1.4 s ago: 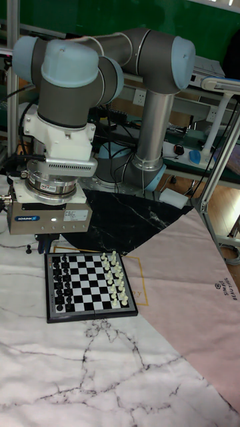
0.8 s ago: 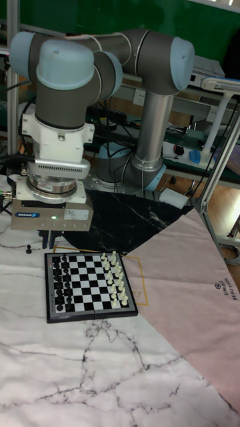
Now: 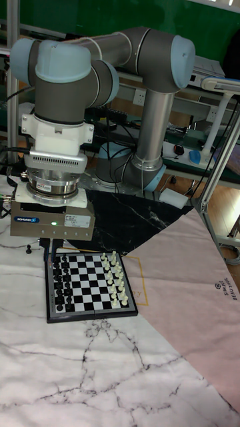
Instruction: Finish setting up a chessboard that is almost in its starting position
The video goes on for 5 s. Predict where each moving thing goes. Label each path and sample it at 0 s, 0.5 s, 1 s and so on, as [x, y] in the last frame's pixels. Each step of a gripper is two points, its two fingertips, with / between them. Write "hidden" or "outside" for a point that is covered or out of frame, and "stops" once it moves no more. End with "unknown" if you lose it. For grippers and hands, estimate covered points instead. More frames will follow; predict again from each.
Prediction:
two-finger robot gripper: [46, 261]/[53, 261] [42, 258]/[49, 258] [38, 254]/[44, 254] [34, 251]/[40, 251] [34, 252]/[40, 252] [34, 253]/[40, 253] [34, 254]/[40, 254] [31, 251]/[40, 251] [29, 247]/[40, 247] [27, 245]/[39, 245] [27, 245]/[35, 245]

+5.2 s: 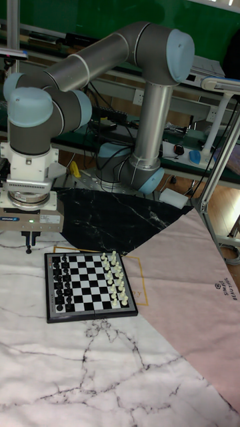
two-finger robot gripper: [27, 245]/[33, 245] [24, 246]/[32, 246] [20, 246]/[30, 247] [17, 247]/[28, 248] [19, 254]/[31, 254] [22, 253]/[33, 253] [24, 252]/[34, 251] [25, 251]/[33, 251] [26, 251]/[32, 251] [24, 254]/[34, 254] [21, 264]/[33, 264]

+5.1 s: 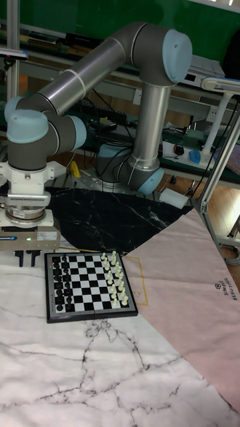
two-finger robot gripper: [21, 266]/[33, 266] [24, 265]/[35, 265] [25, 263]/[37, 263] [24, 258]/[35, 258] [22, 253]/[34, 253] [22, 251]/[33, 251] [22, 251]/[33, 251] [23, 251]/[34, 251] [24, 251]/[33, 251] [25, 251]/[32, 251] [26, 250]/[33, 250]

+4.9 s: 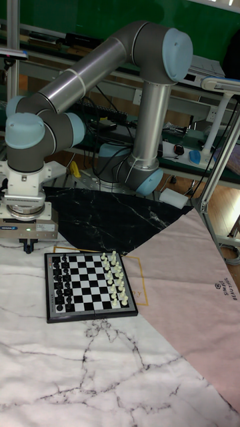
black chess piece: [28, 250] [33, 249] [37, 248] [41, 247] [45, 250] [48, 252] [51, 254] [53, 254] [54, 255] [55, 256] [55, 257]
two-finger robot gripper: [25, 251]/[32, 251] [30, 250]/[36, 250] [34, 249]/[40, 249] [38, 249]/[44, 249] [42, 251]/[49, 251] [45, 252]/[52, 253] [48, 254]/[54, 255] [49, 255]/[56, 255] [51, 256]/[57, 256] [51, 257]/[58, 258] [52, 258]/[58, 259]

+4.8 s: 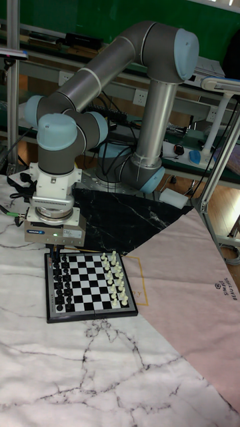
two-finger robot gripper: [52, 258]/[58, 259] [52, 258]/[58, 259] [52, 259]/[58, 259] [53, 259]/[58, 259] [53, 259]/[58, 259] [52, 258]/[60, 259] [51, 258]/[62, 258] [50, 256]/[61, 257] [49, 251]/[59, 251] [49, 245]/[56, 245] [47, 244]/[54, 244]

